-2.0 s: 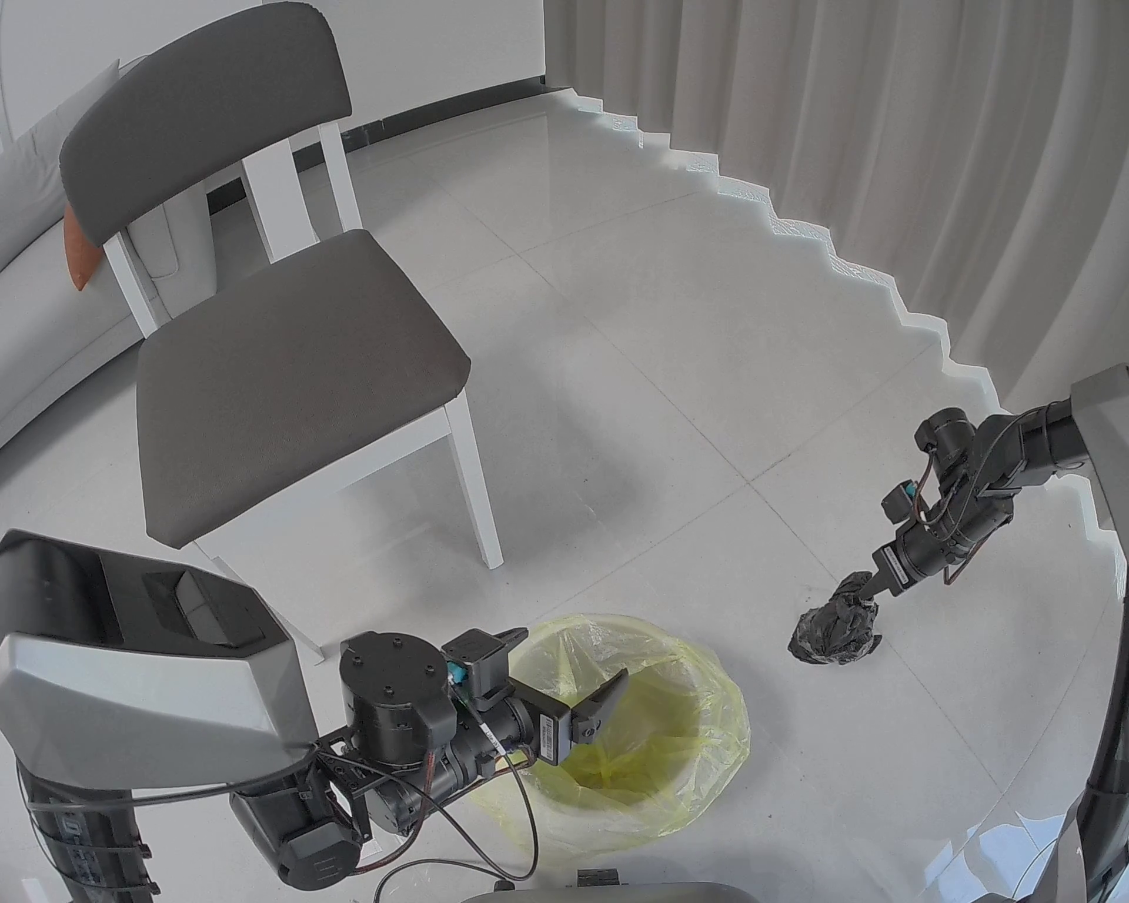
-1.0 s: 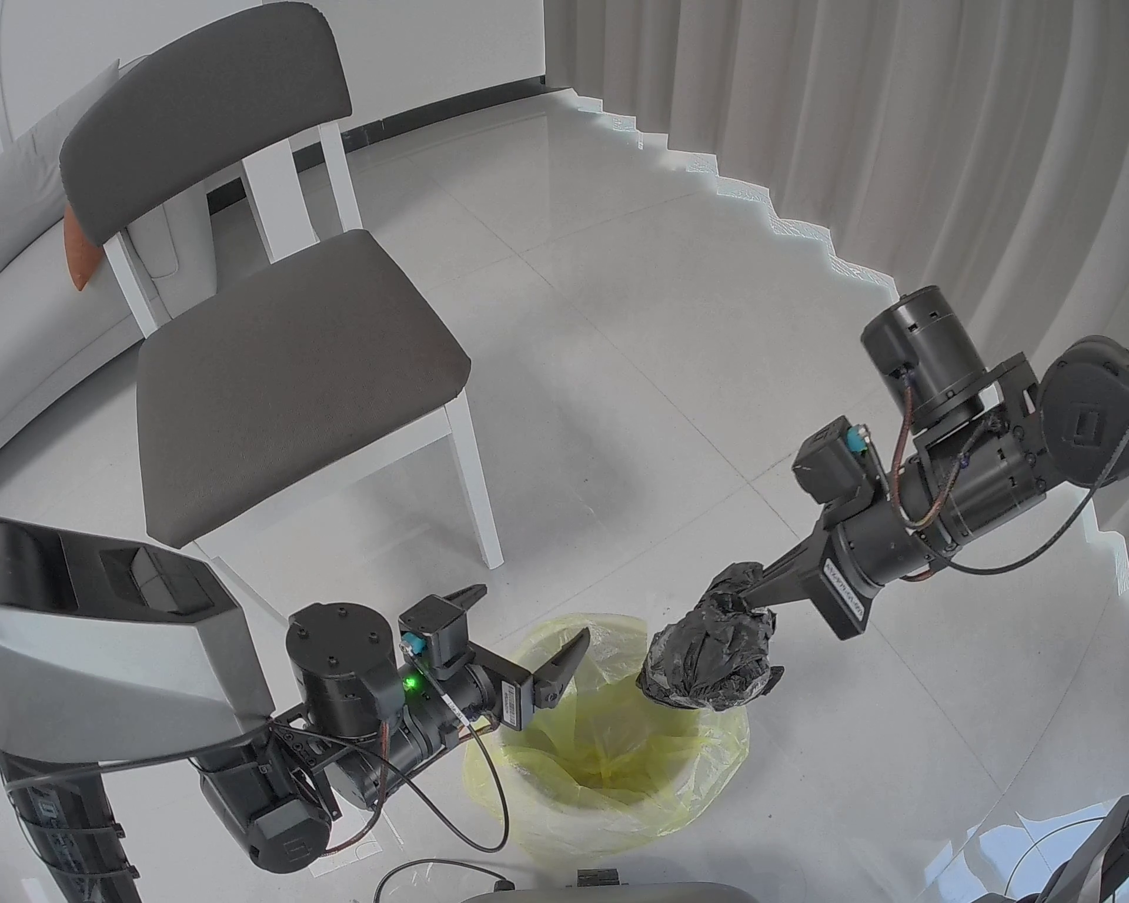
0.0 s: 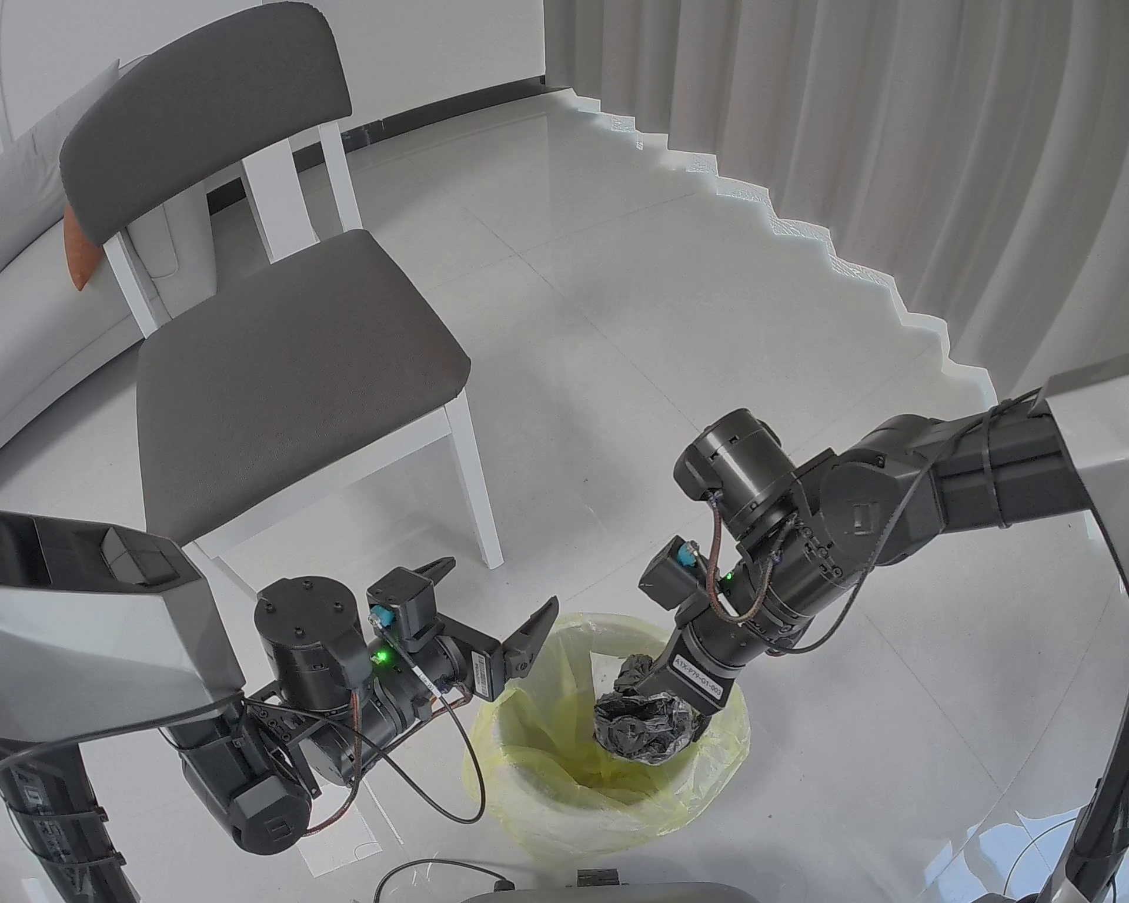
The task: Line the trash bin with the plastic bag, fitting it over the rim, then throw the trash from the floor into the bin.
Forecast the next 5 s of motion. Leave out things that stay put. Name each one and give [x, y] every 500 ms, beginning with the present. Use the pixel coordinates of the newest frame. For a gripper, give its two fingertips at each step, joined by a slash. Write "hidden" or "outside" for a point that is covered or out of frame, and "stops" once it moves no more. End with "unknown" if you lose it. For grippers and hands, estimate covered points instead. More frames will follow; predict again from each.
crumpled black plastic trash: [647, 716] [624, 711] [654, 758] [629, 757] [612, 758] [596, 760] stops
robot's left gripper: [456, 567]/[553, 609] [452, 569]/[549, 611] [455, 570]/[553, 613] [457, 569]/[555, 612] [448, 579]/[546, 622] [446, 584]/[543, 627] [435, 590]/[532, 631] [436, 615]/[532, 656] [439, 619]/[535, 662] [436, 614]/[533, 656] [432, 613]/[529, 654]
robot's right gripper: [642, 688]/[644, 684] [628, 684]/[631, 680] [655, 728]/[657, 724] [620, 735]/[622, 731] [601, 742]/[604, 739] [580, 761]/[624, 702] [596, 760]/[645, 694] [703, 696]/[756, 640] [725, 698]/[774, 649] [708, 693]/[755, 645] [724, 679]/[773, 632]

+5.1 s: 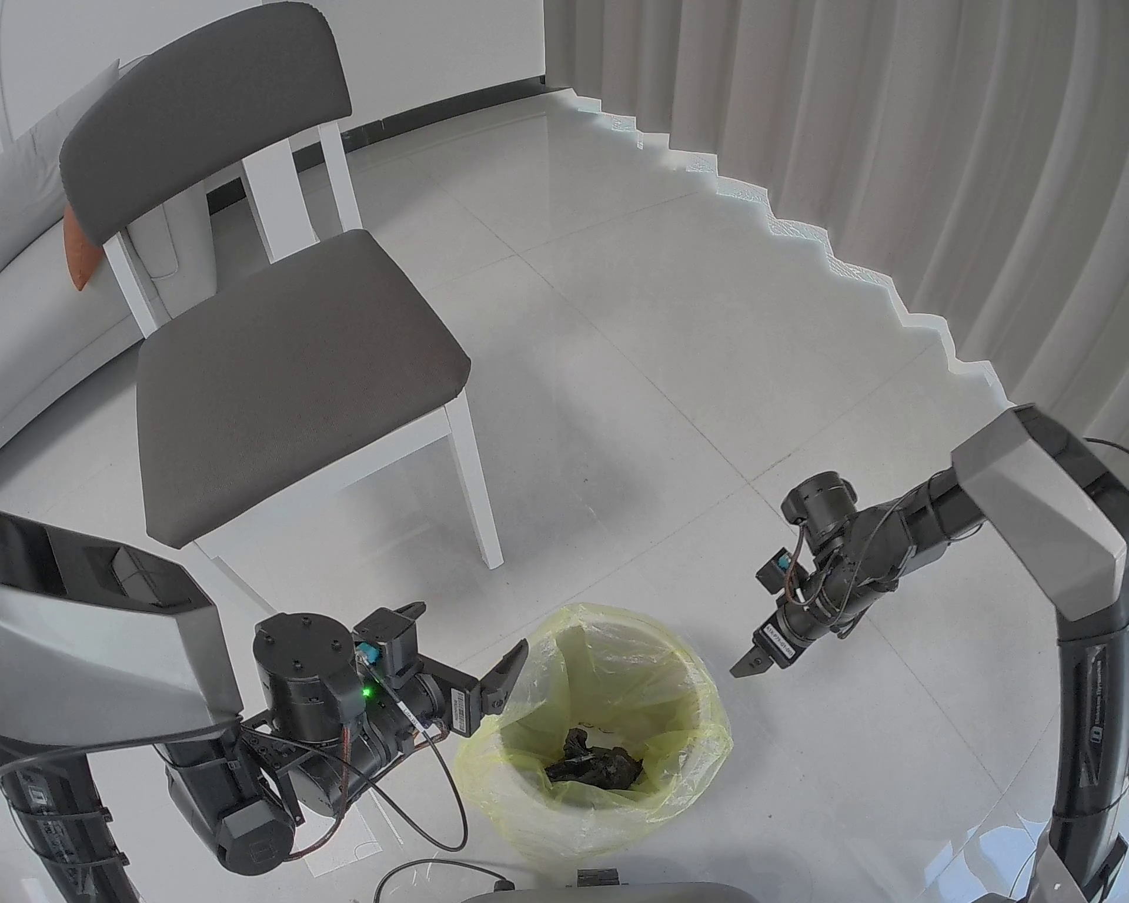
robot's left gripper: [426, 611]/[523, 651] [347, 549]/[443, 575] [221, 525]/[313, 543] [132, 589]/[216, 624] [19, 613]/[80, 666] outside/[61, 702] [30, 722]/[109, 767] [48, 754]/[125, 784] [51, 756]/[129, 787] stops
robot's right gripper: [735, 669]/[785, 621] [826, 567]/[885, 519] [996, 493]/[1054, 464] outside [1121, 719]/outside [1092, 726]/outside [1088, 732]/outside [1086, 734]/outside [1064, 762]/[1124, 705] [1064, 758]/[1124, 716] [1066, 755]/[1127, 715]

